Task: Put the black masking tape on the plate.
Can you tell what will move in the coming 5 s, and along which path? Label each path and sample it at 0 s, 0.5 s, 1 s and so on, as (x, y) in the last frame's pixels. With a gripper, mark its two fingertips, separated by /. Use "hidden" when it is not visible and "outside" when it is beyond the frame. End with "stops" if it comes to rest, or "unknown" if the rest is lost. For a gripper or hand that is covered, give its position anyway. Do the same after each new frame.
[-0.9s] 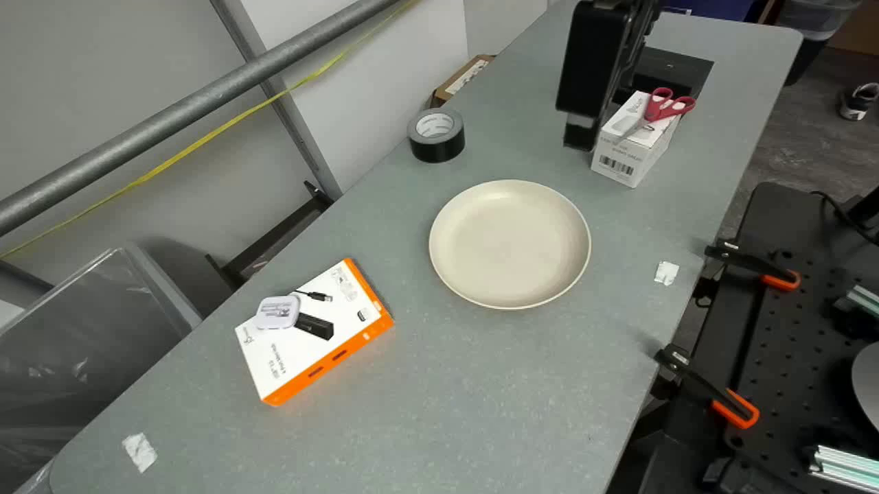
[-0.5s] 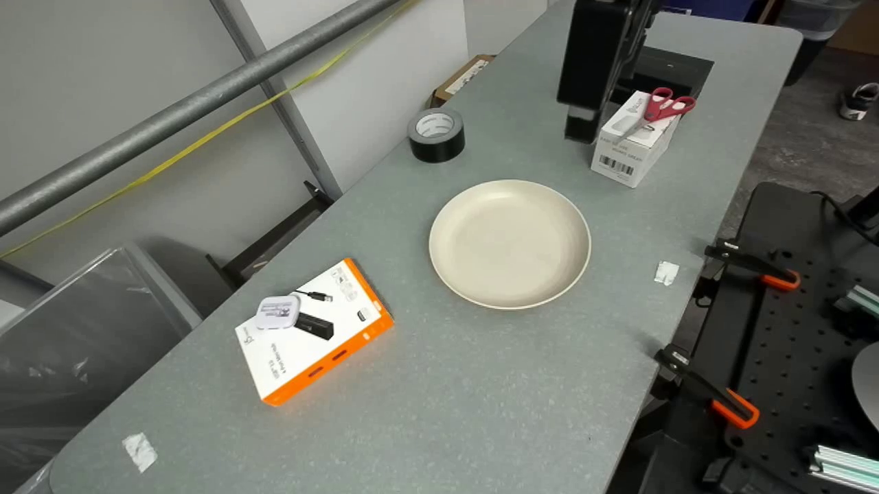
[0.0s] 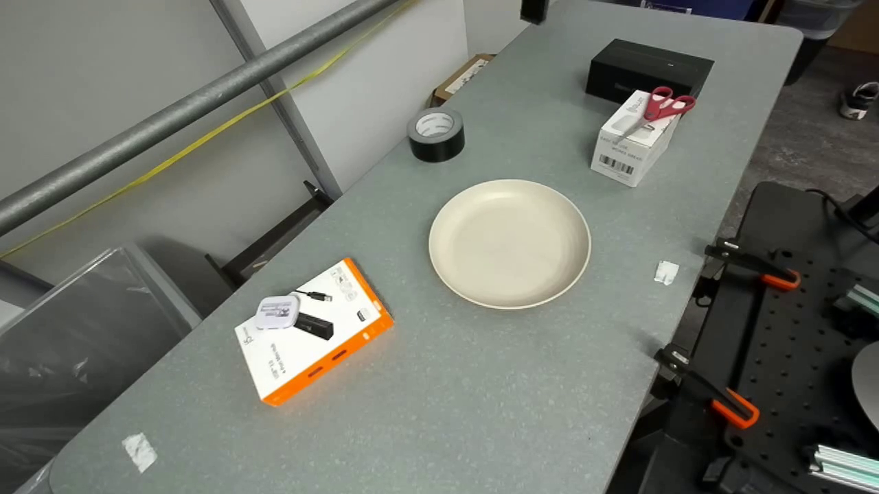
black tape roll: (435, 134) (435, 134) (435, 134) (435, 134) (435, 134) (435, 134) (435, 134) (432, 134) (413, 124) (404, 133) (420, 147)
black robot gripper: (532, 22)/(555, 0) (511, 13)/(538, 0) (476, 39)/(510, 22) (440, 68)/(482, 45) (409, 97)/(456, 70) (405, 123)/(448, 98) (401, 145)/(440, 123) (400, 148)/(426, 133) (385, 130)/(398, 121) (376, 144)/(388, 131) (393, 161)/(404, 145)

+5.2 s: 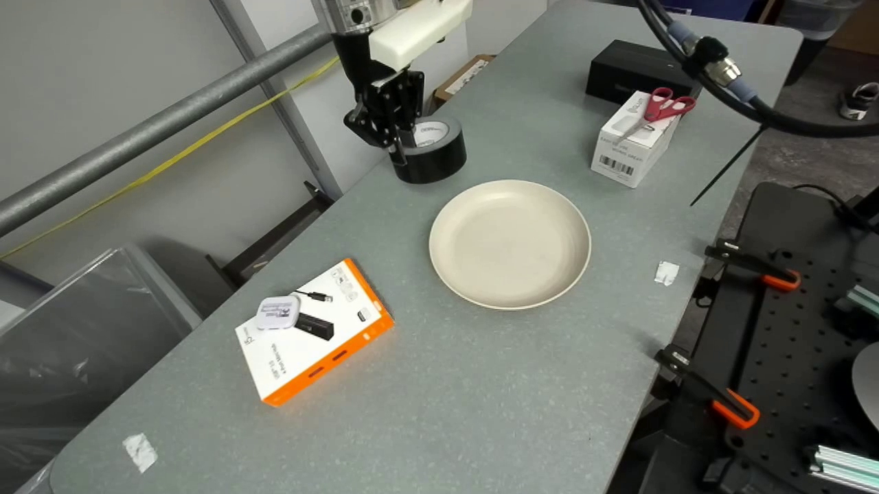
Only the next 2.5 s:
black tape roll: (427, 148) (440, 180) (475, 215) (484, 224) (489, 228) (492, 231)
black robot gripper: (401, 163)/(412, 147) (418, 201)/(426, 183) (455, 234)/(463, 218) (460, 247)/(474, 223) (460, 256)/(481, 223) (460, 261)/(485, 224)

